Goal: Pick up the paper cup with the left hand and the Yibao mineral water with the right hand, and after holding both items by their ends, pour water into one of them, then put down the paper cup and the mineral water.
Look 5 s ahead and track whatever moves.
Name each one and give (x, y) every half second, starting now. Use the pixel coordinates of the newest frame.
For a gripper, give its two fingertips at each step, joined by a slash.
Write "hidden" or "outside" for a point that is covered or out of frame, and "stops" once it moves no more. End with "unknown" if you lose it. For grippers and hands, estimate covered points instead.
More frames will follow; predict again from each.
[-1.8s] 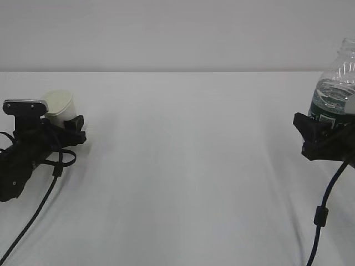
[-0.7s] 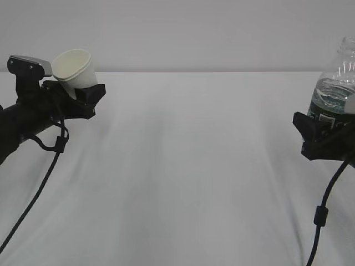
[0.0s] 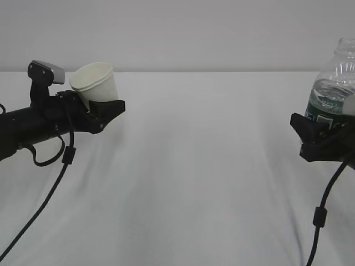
white paper cup: (97, 89) (107, 101) (127, 106) (152, 118) (167, 127) (176, 135) (178, 136) (179, 138) stops
clear water bottle with green label: (330, 100) (324, 104) (318, 106) (312, 109) (306, 112) (300, 115) (294, 110) (284, 102) (274, 94) (269, 87) (267, 85)
robot's left gripper: (108, 100)/(122, 106) (118, 111)/(130, 119) (135, 113)/(146, 124) (166, 130)/(177, 144) (179, 137)/(189, 153) (189, 144)/(199, 161) (190, 146)/(200, 164) (192, 147)/(201, 165) (193, 150)/(201, 169) stops
robot's right gripper: (295, 119)/(319, 113) (288, 122)/(311, 115) (282, 126)/(303, 118) (276, 130)/(296, 121) (269, 135)/(288, 125) (263, 138)/(281, 127) (258, 133)/(276, 120) (251, 127)/(267, 111) (247, 121)/(261, 102) (247, 113)/(259, 92) (248, 114)/(259, 91)

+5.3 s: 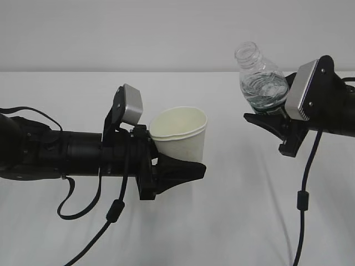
white paper cup: (179, 141) (179, 140) (185, 131) (186, 130) (186, 130) (186, 130) (188, 130) (193, 131) (196, 131) (197, 131) (203, 135)
clear water bottle with green label: (265, 86) (264, 89) (263, 81) (262, 72) (261, 66) (261, 68) (260, 70) stops
robot's left gripper: (193, 151)/(201, 169) (193, 151)/(201, 170) (199, 139)/(207, 158) (199, 139)/(206, 159) (198, 139)/(206, 159) (198, 139)/(206, 159) (205, 137)/(213, 157) (206, 139)/(214, 160) (206, 139)/(214, 160) (206, 139)/(214, 160) (213, 143)/(221, 165)
robot's right gripper: (248, 115)/(258, 91) (249, 114)/(258, 89) (249, 103)/(258, 78) (249, 100)/(258, 74) (249, 88)/(257, 62) (250, 90)/(257, 63) (250, 87)/(256, 59) (250, 88)/(254, 60) (252, 88)/(254, 61) (252, 83)/(253, 55) (252, 84)/(253, 57)

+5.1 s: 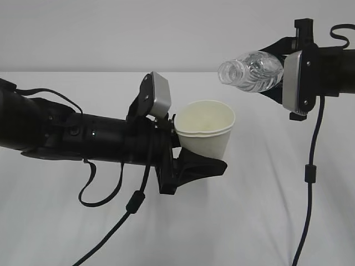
clear water bottle with green label: (258, 70) (255, 74) (254, 74) (254, 74) (254, 73) (254, 74) (254, 76) (253, 76) (251, 78) stops
robot's right gripper: (251, 85)/(252, 57) (246, 88)/(246, 60) (246, 87)/(245, 59) (246, 88)/(244, 60) (246, 82)/(244, 54) (246, 82)/(243, 55) (246, 84)/(243, 57) (247, 82)/(242, 55) (243, 84)/(238, 57) stops

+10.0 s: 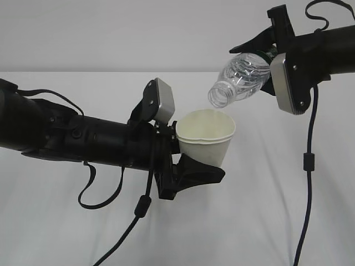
white paper cup: (205, 144) (204, 140) (204, 139) (204, 139) (205, 140) (209, 143) (212, 146) stops
robot's left gripper: (212, 152)/(220, 173) (212, 149)/(220, 169) (212, 148)/(220, 168) (212, 148)/(220, 168) (212, 148)/(221, 168) (212, 148)/(221, 168) (214, 149)/(222, 169) (220, 157)/(229, 179) (220, 154)/(229, 176) stops

